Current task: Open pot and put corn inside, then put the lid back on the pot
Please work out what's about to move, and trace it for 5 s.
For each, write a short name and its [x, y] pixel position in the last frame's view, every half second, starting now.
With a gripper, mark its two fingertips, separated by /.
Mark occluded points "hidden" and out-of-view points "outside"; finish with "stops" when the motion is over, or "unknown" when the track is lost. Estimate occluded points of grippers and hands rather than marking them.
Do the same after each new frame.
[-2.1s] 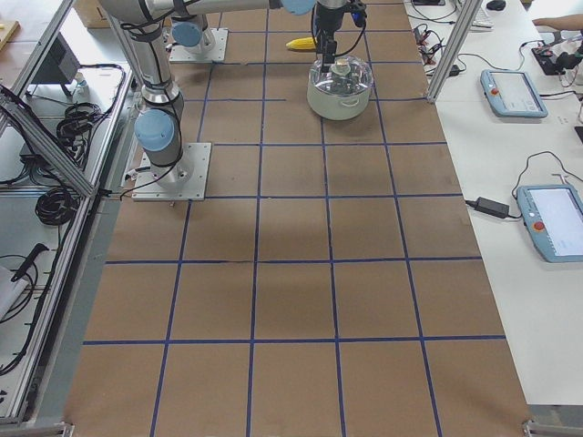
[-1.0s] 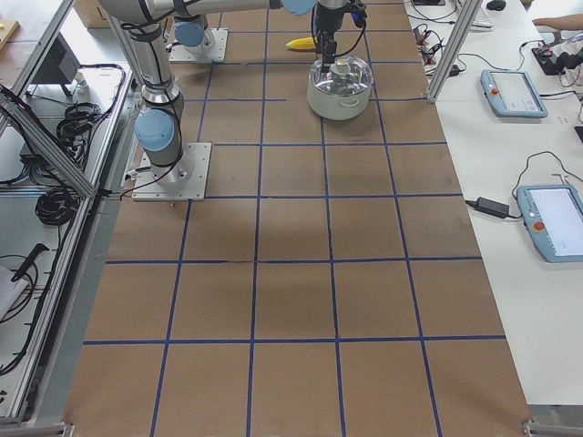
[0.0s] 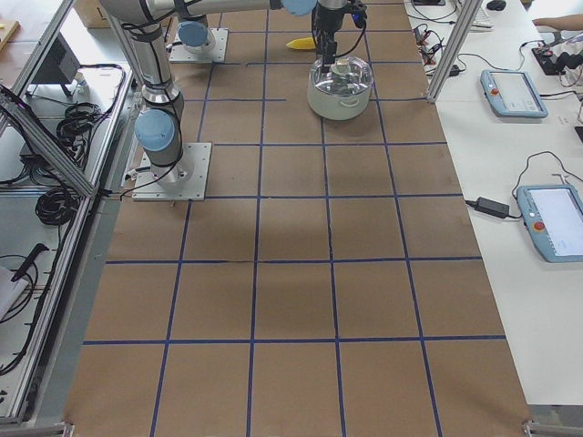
glass pot lid: [341, 74] [341, 74] [341, 74] [341, 74] [341, 74] [341, 74] [345, 76] [353, 81] [362, 85] [366, 110] [369, 143]
yellow corn cob: [306, 44] [306, 44] [306, 44] [306, 43] [307, 42] [309, 41] [311, 38] hidden hidden hidden [329, 48]
robot's left gripper: [314, 18]/[316, 29] [309, 26]/[311, 36] [310, 29]/[312, 40] [310, 33]/[312, 44] [311, 35]/[312, 45] [313, 38]/[314, 43] [317, 27]/[317, 30] [318, 16]/[319, 19] [321, 13]/[321, 15] [327, 18]/[328, 20] [334, 39]/[335, 42]
robot's right gripper: [320, 55]/[324, 73] [329, 51]/[333, 67] [339, 50]/[343, 64] [342, 57]/[344, 70] [340, 61]/[341, 74] [341, 60]/[342, 73] [341, 63]/[342, 73] [346, 59]/[347, 67] [357, 63]/[359, 72] [373, 112]/[376, 122] [373, 138]/[376, 149]

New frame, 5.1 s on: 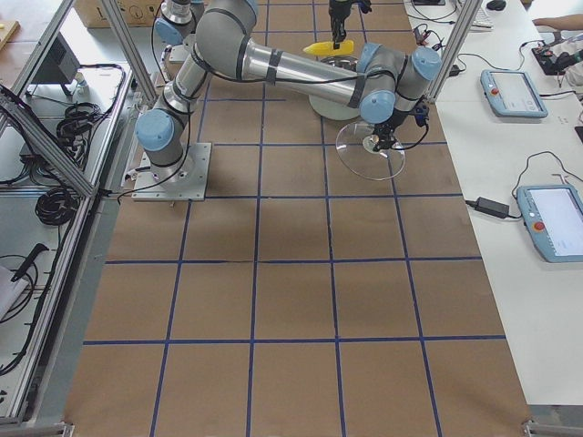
glass pot lid: [370, 150] [370, 150] [370, 150] [370, 149] [371, 143] [362, 117] [352, 90] [343, 67] [344, 70] stops
yellow corn cob: [329, 48] [337, 60] [342, 65] [344, 66] hidden hidden hidden [346, 88] stops
robot's left gripper: [336, 46]/[337, 48] [339, 60]/[340, 63] [350, 62]/[350, 64] [350, 60]/[353, 67] [350, 48]/[357, 61] [346, 14]/[349, 25] outside/[325, 7] outside outside stops
robot's right gripper: [373, 139]/[376, 151] [373, 140]/[375, 151] [373, 139]/[376, 151] [373, 139]/[376, 150] [376, 134]/[378, 145] [371, 95]/[373, 105] [356, 60]/[358, 68] [345, 55]/[345, 63] [344, 62]/[345, 69] stops

